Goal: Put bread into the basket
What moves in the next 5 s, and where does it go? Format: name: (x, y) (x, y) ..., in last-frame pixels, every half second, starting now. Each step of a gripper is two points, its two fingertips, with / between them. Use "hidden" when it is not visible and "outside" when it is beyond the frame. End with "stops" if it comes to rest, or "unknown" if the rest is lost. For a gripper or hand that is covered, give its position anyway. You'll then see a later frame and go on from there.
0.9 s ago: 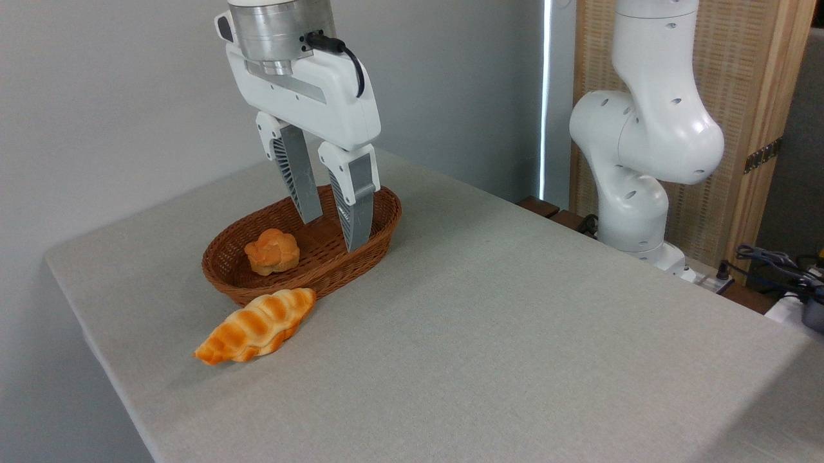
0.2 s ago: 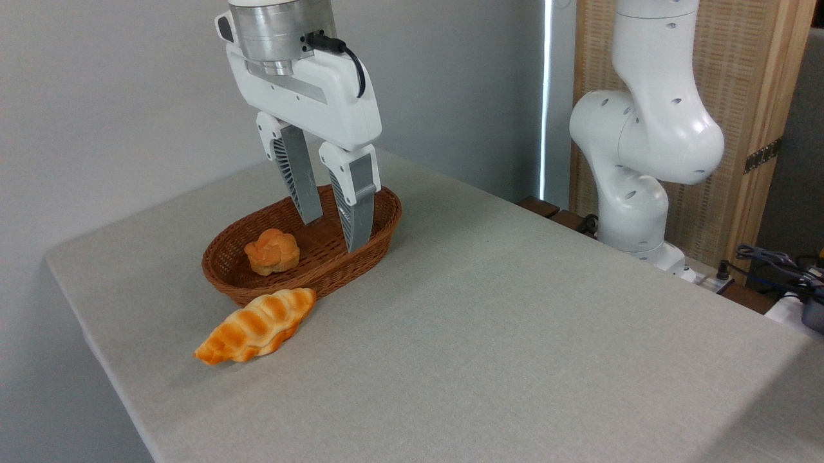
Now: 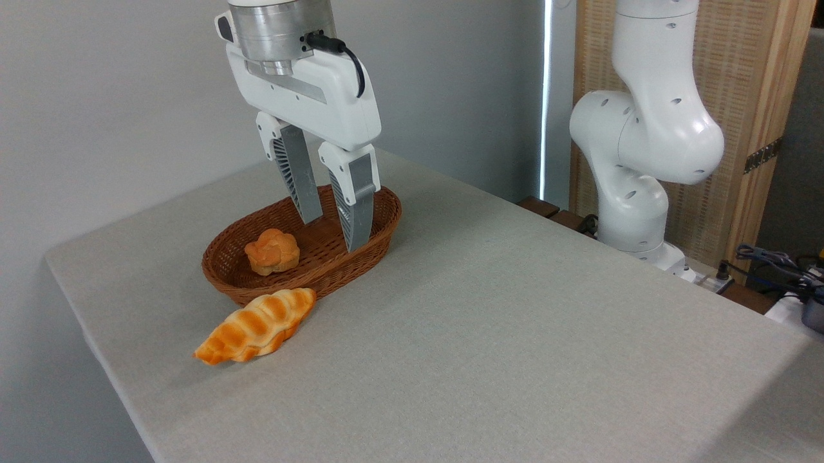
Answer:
long striped bread: (256, 325) (256, 325) (256, 325) (256, 325) (256, 325) (256, 325) (256, 325) (256, 326) (257, 329) (257, 321) (268, 286)
robot gripper: (312, 220)/(357, 248) (312, 221)/(354, 250) (249, 237)/(295, 265) (207, 300)/(266, 325) (209, 314)/(264, 338) (220, 321)/(275, 345) (226, 325)/(276, 349) (228, 325)/(272, 349) (235, 325)/(261, 343) (236, 317)/(260, 335) (246, 284)/(269, 301)

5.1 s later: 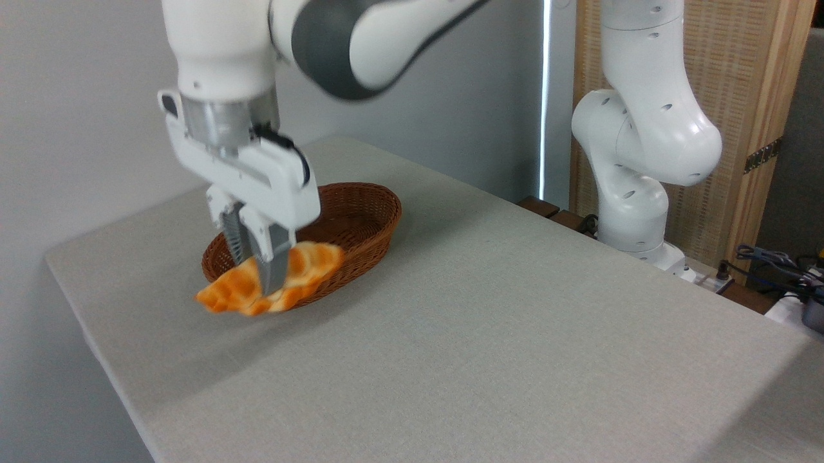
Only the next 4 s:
long striped bread: (270, 279) (285, 271) (299, 263) (311, 258) (313, 259) stops
robot gripper: (249, 278)/(270, 295) (266, 259)/(287, 272) (283, 240)/(304, 250) (296, 225)/(319, 233) (294, 225)/(326, 240) (293, 224)/(333, 247) (300, 222)/(342, 251) (307, 215)/(350, 246) (300, 217)/(342, 248)

